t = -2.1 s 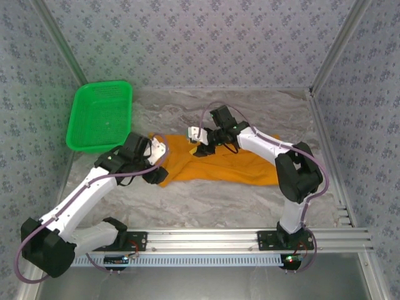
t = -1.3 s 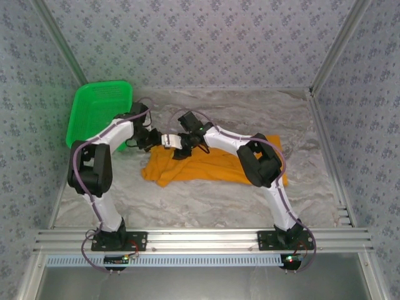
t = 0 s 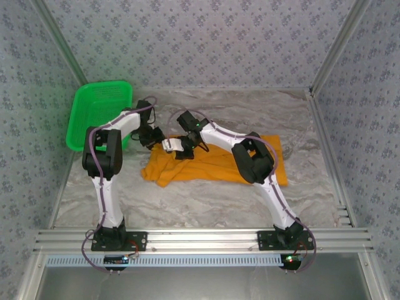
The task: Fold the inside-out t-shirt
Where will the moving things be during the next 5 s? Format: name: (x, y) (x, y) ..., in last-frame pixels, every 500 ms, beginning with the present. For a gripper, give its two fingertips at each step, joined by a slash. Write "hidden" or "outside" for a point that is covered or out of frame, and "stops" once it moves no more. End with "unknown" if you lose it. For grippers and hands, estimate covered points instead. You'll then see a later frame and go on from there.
robot's left gripper: (158, 148)/(164, 145) (157, 148)/(162, 145) (155, 144)/(161, 141) (156, 148)/(163, 145) (156, 148)/(164, 145) (151, 149)/(158, 145) (151, 150)/(157, 146) (154, 148)/(161, 145) (160, 145)/(167, 143) (160, 144)/(166, 141) (164, 147)/(170, 145)
robot's right gripper: (175, 158)/(175, 158) (183, 158)/(183, 158) (209, 146)/(210, 138) (279, 126)/(290, 132) (268, 141)/(270, 143) (272, 125)/(272, 125) (272, 148)/(277, 150) (272, 134)/(280, 139) (257, 151)/(259, 152) (241, 137)/(246, 138) (238, 154)/(240, 154)

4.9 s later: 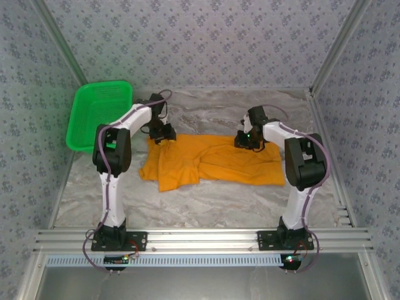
orange t-shirt: (211, 159) (210, 161) (217, 161) (223, 161) (230, 161) (228, 159) (224, 154) (221, 150) stops
robot's left gripper: (166, 144)/(173, 142) (156, 149)/(163, 147) (167, 148)/(174, 147) (193, 187)/(200, 187) (220, 180)/(226, 181) (194, 194)/(199, 197) (214, 199)/(219, 203) (215, 190)/(219, 197) (210, 205)/(210, 205) (211, 204)/(211, 204) (211, 202)/(214, 207)
robot's right gripper: (236, 146)/(239, 146) (251, 152)/(257, 154) (259, 146)/(262, 147) (241, 111)/(247, 114) (248, 117)/(258, 123) (241, 128)/(248, 132) (215, 111)/(223, 114) (251, 131)/(262, 137) (257, 163)/(266, 169) (262, 170)/(263, 171) (258, 171)/(267, 178)

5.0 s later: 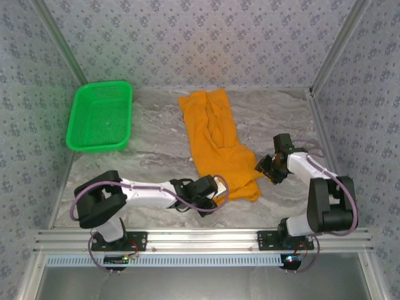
orange t-shirt: (221, 150) (221, 151) (219, 152) (219, 152) (220, 154) (225, 164) (231, 163) (225, 146) (221, 139) (223, 141) (214, 157)
robot's left gripper: (211, 202)/(214, 207) (212, 204)/(213, 204) (199, 205)/(203, 211) (203, 202)/(204, 221) (207, 207)/(205, 216) (214, 216)/(214, 216) (213, 183)/(213, 183) (193, 141)/(193, 141) (176, 135)/(181, 135) (198, 136)/(204, 138) (172, 127)/(182, 128)
robot's right gripper: (258, 171)/(267, 178) (259, 172)/(260, 172) (249, 182)/(258, 189) (246, 177)/(267, 188) (240, 181)/(253, 196) (261, 195)/(261, 195) (263, 162)/(264, 162) (234, 118)/(234, 118) (221, 114)/(232, 123) (230, 144)/(241, 150) (217, 150)/(231, 154)

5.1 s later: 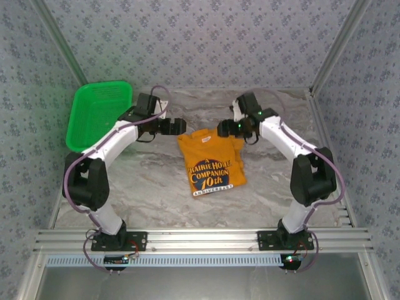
orange t-shirt: (212, 161) (212, 161) (211, 156) (209, 145) (210, 146) (212, 150) (213, 154) (218, 153) stops
robot's left gripper: (167, 128)/(184, 128) (170, 138)/(186, 136) (179, 144)/(190, 142) (191, 132)/(191, 132) (191, 129)/(192, 130) (196, 175)/(197, 176) (190, 152)/(190, 152) (183, 159)/(186, 159) (188, 137)/(193, 138) (200, 161)/(206, 163) (190, 159)/(196, 160)
robot's right gripper: (220, 134)/(235, 134) (222, 132)/(234, 131) (219, 133)/(224, 132) (218, 123)/(218, 123) (222, 123)/(222, 123) (231, 164)/(231, 164) (227, 141)/(227, 141) (231, 141)/(232, 141) (246, 119)/(253, 120) (234, 149)/(234, 150) (240, 145)/(246, 146)

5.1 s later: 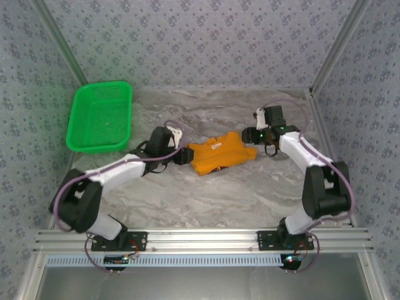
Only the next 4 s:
orange t-shirt: (221, 153) (221, 153) (221, 153) (245, 137) (266, 125) (276, 119) stops
robot's left gripper: (184, 152)/(193, 154) (172, 149)/(191, 145) (187, 158)/(201, 154) (209, 149)/(215, 147) (206, 129)/(220, 123) (172, 119)/(192, 119) (118, 146)/(140, 147) (118, 147)/(139, 148) (118, 144)/(138, 144)
robot's right gripper: (244, 137)/(254, 137) (237, 128)/(249, 127) (230, 142)/(238, 143) (247, 136)/(247, 136) (288, 111)/(289, 111) (291, 114)/(303, 121) (271, 128)/(293, 133) (262, 148)/(284, 148) (268, 143)/(289, 144)

